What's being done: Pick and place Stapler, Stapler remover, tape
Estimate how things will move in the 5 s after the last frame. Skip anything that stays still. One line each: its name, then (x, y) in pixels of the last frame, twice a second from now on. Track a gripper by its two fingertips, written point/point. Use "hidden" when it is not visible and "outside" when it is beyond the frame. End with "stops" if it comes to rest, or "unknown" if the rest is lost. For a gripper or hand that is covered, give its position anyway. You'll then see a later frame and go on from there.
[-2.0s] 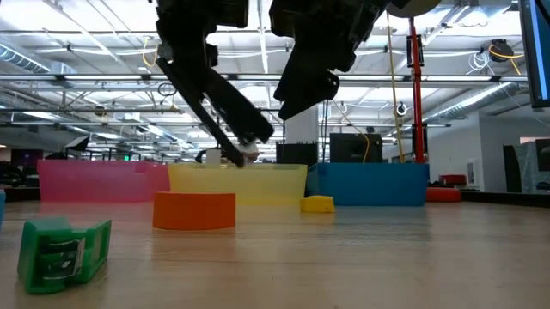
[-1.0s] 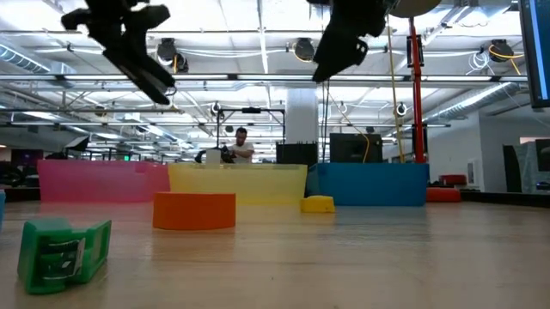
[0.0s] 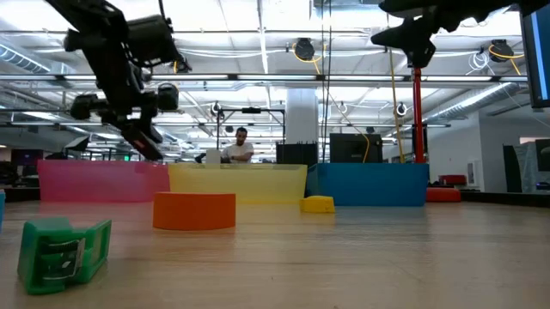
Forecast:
black stapler: (142, 140) (139, 152) (135, 164) hidden hidden hidden hidden hidden hidden hidden hidden
robot's left gripper: (138, 134)/(151, 133) (141, 161)/(154, 160) (139, 168)/(153, 168) (137, 173)/(154, 174) (139, 167)/(156, 168) (155, 122)/(170, 118) (147, 92)/(156, 75) (120, 73)/(129, 43) outside outside outside

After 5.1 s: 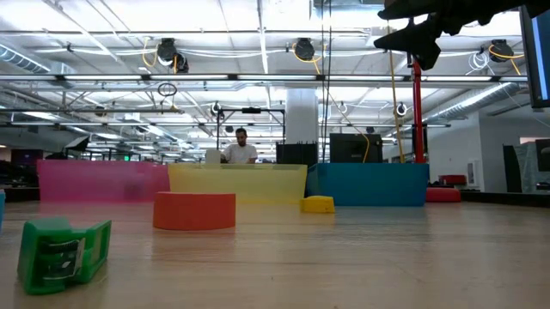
yellow tape roll: hidden hidden hidden hidden hidden (19, 9) (179, 0) (214, 1) (220, 2) hidden hidden
robot's left gripper: outside outside outside outside outside (2, 35)/(3, 26) (189, 9)/(191, 2) (223, 12)/(225, 6) (229, 5)/outside outside outside
robot's right gripper: (378, 19)/(375, 44) (378, 19)/(375, 44) (378, 19)/(375, 44) (378, 20)/(375, 45) (376, 12)/(372, 38) outside outside outside outside outside outside

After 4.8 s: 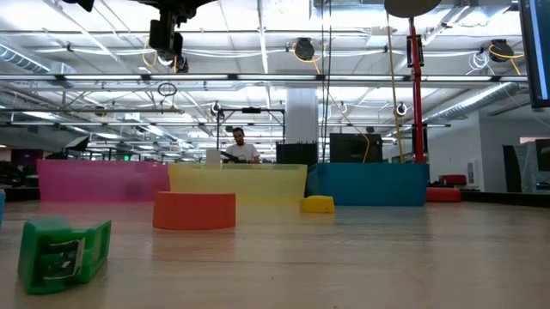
yellow tape roll: hidden hidden hidden hidden hidden hidden hidden (251, 0) (288, 46) (328, 106) (355, 137)
robot's left gripper: outside outside outside outside outside outside outside (252, 10)/outside (237, 45)/(242, 11) (211, 107)/(221, 86) (214, 116)/(226, 99)
robot's right gripper: outside outside outside outside outside outside outside outside (275, 34)/(276, 34) (329, 107)/(329, 106) (359, 137)/(360, 137)

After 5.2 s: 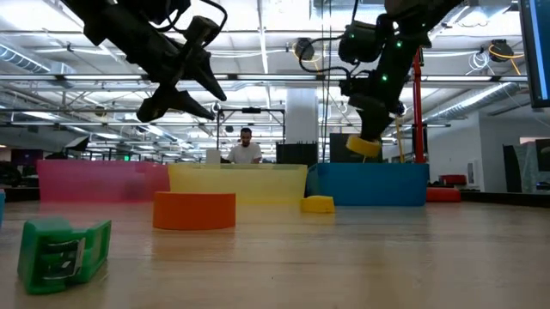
robot's left gripper: (215, 118)/(226, 102) (215, 119)/(227, 103) (215, 119)/(227, 103) (215, 118)/(226, 102) (177, 93)/(182, 68) outside outside outside outside outside outside
robot's right gripper: (364, 147)/(365, 147) (382, 177)/(383, 177) (383, 183)/(386, 182) (379, 180)/(386, 178) (349, 97)/(356, 106) (339, 33)/(342, 47) stops

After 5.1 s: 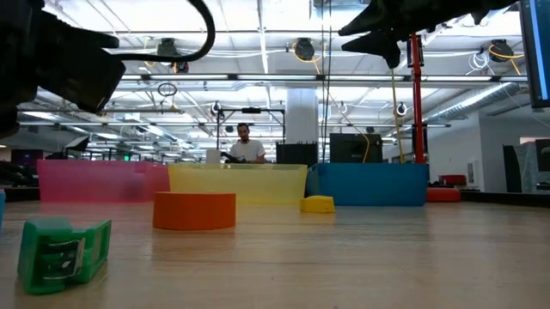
blue tape roll: (0, 211) hidden (30, 115) (197, 6) hidden (304, 4) (319, 2) (323, 9) (324, 14) (335, 15) (343, 20)
robot's left gripper: outside outside (5, 147)/(2, 143) (219, 30)/(221, 24) outside (309, 21)/(310, 16) (326, 14)/(326, 9) (327, 26)/(328, 22) (327, 33)/(327, 28) (347, 32)/(347, 27) (346, 39)/(347, 34)
robot's right gripper: (339, 33)/(342, 47) (341, 50)/(343, 64) (341, 31)/(341, 49) outside/(341, 10) outside/(335, 3) (334, 9)/(337, 17) (334, 11)/(337, 18) (334, 12)/(336, 21) (332, 15)/(335, 23) (327, 14)/(329, 24) (330, 22)/(331, 27)

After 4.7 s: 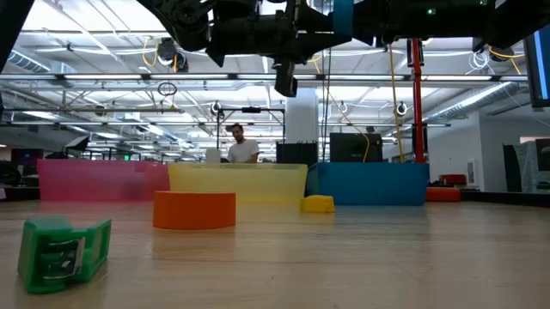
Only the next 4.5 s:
blue tape roll: (343, 16) (343, 23) (342, 40) (348, 75) (351, 100) (347, 129) (340, 160) (348, 164) hidden hidden
robot's left gripper: (349, 33)/(349, 28) (344, 45)/(344, 38) (322, 58)/(322, 28) (302, 102)/(307, 73) (299, 96)/(309, 72) (264, 34)/(269, 11) (217, 50)/(218, 24) (205, 59)/(206, 34) (205, 60)/(206, 35) (203, 65)/(205, 40)
robot's right gripper: (328, 17)/(331, 26) (330, 30)/(331, 32) (331, 43)/(331, 45) (343, 84)/(345, 85) (349, 106)/(350, 106) (333, 127)/(335, 127) (341, 163)/(343, 162) (353, 167)/(355, 166) (357, 188)/(359, 187) (358, 190)/(362, 189)

